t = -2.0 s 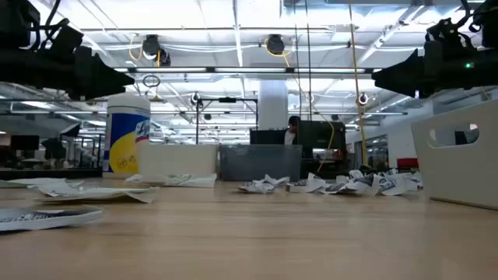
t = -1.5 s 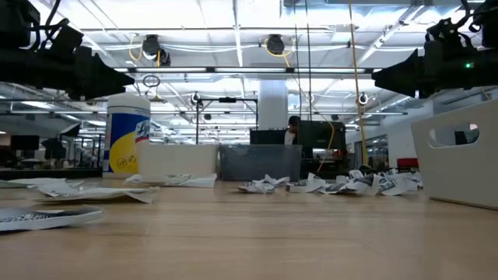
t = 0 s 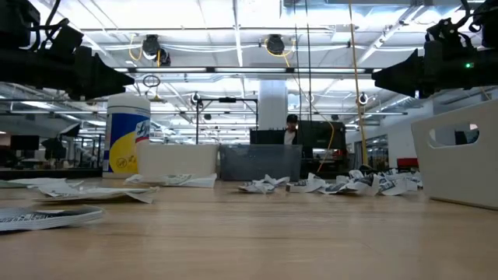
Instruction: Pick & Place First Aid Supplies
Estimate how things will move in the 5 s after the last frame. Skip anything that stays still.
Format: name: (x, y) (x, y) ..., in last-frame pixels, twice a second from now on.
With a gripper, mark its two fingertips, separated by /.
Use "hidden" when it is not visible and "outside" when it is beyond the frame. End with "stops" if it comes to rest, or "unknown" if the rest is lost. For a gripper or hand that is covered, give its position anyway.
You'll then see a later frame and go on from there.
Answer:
robot's left gripper: (128, 90)/(136, 82) (128, 90)/(136, 82) (128, 90)/(136, 82) (123, 73)/(131, 62) (115, 44)/(123, 28) (120, 32)/(122, 8) (104, 28)/outside (83, 32)/outside (96, 36)/outside (114, 41)/(52, 17) (98, 55)/(25, 36)

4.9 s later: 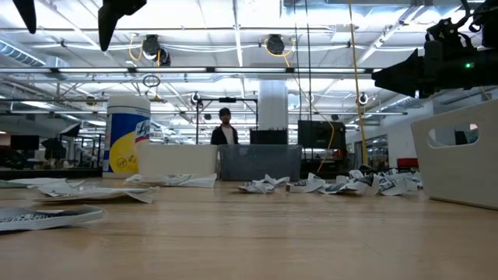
white wrapped bandage: (54, 189) (54, 189) (54, 189) (54, 189) (54, 189) (54, 189) (52, 188) (57, 173) (73, 136) (89, 99) (112, 98)
robot's left gripper: (101, 53)/(29, 34) (99, 62)/(26, 44) (94, 101)/(15, 91) (92, 147)/(10, 145) (86, 186)/outside (68, 193)/outside (46, 193)/(15, 194) (34, 193)/(29, 193) (40, 181)/(40, 181) (90, 104)/(90, 104) (112, 85)/(112, 85)

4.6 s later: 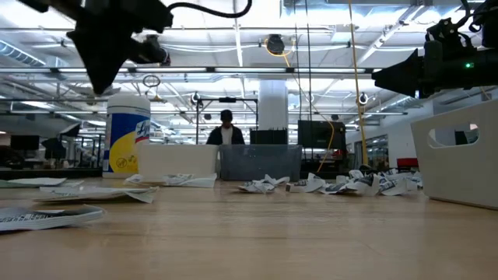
white wrapped bandage: (93, 92) (117, 99) (142, 107) (167, 114) (178, 121) (182, 138) hidden hidden hidden hidden hidden
robot's left gripper: (96, 93)/(96, 93) (119, 88)/(119, 88) (145, 106)/(145, 106) (170, 117)/(170, 117) (181, 123)/(181, 123) (185, 140)/(185, 140) (189, 157)/(189, 157) (188, 161)/(192, 160) (184, 153)/(195, 153) (184, 129)/(196, 126) (186, 120)/(199, 114)

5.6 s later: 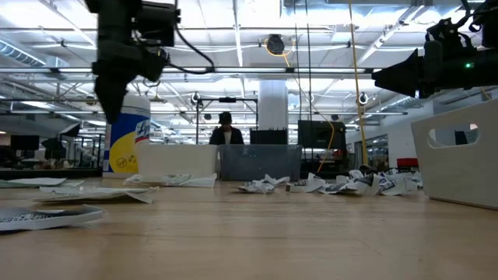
flat white bandage packet: (36, 182) (36, 182) (36, 182) (33, 182) (30, 182) (30, 177) (38, 153) (46, 129) (67, 112) (107, 105) (139, 103)
robot's left gripper: (109, 125)/(114, 117) (48, 129)/(57, 122) (35, 131)/(45, 125) (2, 164)/(7, 163) (0, 187)/(3, 191) outside (13, 169)/(15, 169) (26, 139)/(28, 138) (42, 107)/(43, 105) (90, 100)/(90, 100) (140, 106)/(140, 105)

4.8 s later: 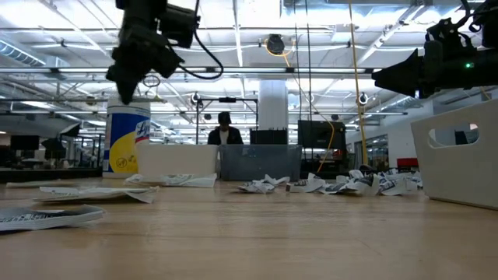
flat white bandage packet: (131, 101) (152, 107) (173, 113) (180, 122) (183, 138) hidden hidden hidden hidden hidden hidden
robot's left gripper: (123, 103)/(123, 103) (160, 109)/(160, 108) (175, 117)/(175, 117) (176, 121)/(176, 121) (182, 144)/(182, 144) (182, 162)/(182, 162) (181, 163)/(182, 163) (175, 163)/(184, 163) (180, 149)/(191, 148) (186, 125)/(196, 122) (181, 116)/(194, 108)

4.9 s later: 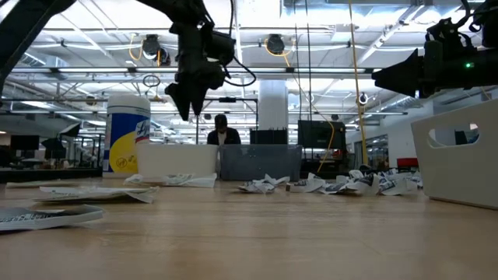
long pale bandage packet: (46, 184) (46, 184) (46, 184) (46, 184) (46, 184) (47, 184) (52, 176) (58, 162) (64, 149) (70, 121) (94, 99)
robot's left gripper: (184, 119)/(196, 113) (148, 113)/(159, 105) (88, 116)/(98, 108) (63, 126)/(75, 120) (52, 160)/(64, 158) (48, 189)/(59, 192) (49, 191)/(56, 193) (51, 190)/(53, 190) (59, 169)/(60, 169) (77, 116)/(78, 115) (97, 105)/(98, 104)

